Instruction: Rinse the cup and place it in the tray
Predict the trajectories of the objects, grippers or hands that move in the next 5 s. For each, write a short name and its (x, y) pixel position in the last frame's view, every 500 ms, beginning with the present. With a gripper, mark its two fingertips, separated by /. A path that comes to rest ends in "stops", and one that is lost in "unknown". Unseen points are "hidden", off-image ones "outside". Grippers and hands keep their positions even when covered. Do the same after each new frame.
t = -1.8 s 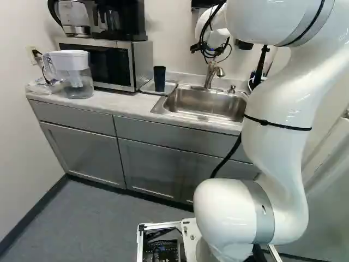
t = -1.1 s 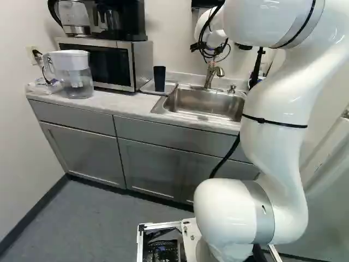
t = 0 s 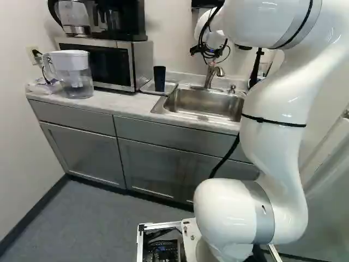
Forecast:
robot gripper: (193, 55)/(212, 65) (189, 50)/(209, 62) (184, 55)/(205, 64) (185, 65)/(210, 70) (189, 73)/(216, 75) (197, 78)/(224, 81) (198, 79)/(225, 82) (197, 79)/(225, 81) (190, 79)/(217, 81) stops

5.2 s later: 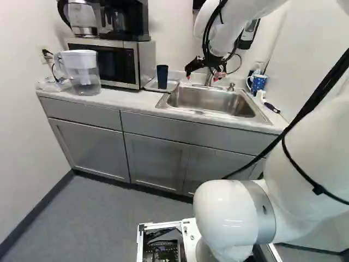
robot gripper: (189, 79)/(215, 81) (189, 79)/(215, 81) (189, 79)/(215, 81) (189, 79)/(215, 81) (189, 79)/(215, 81) (189, 79)/(215, 81) (188, 81)/(215, 82) (186, 85)/(213, 88) (184, 91)/(211, 99) (182, 98)/(208, 113) (180, 106)/(207, 127)

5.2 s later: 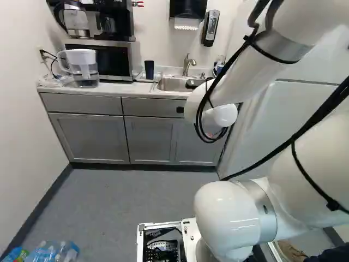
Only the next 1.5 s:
robot gripper: (179, 109)/(207, 133) (178, 115)/(206, 144) (178, 118)/(206, 151) (178, 120)/(206, 154)

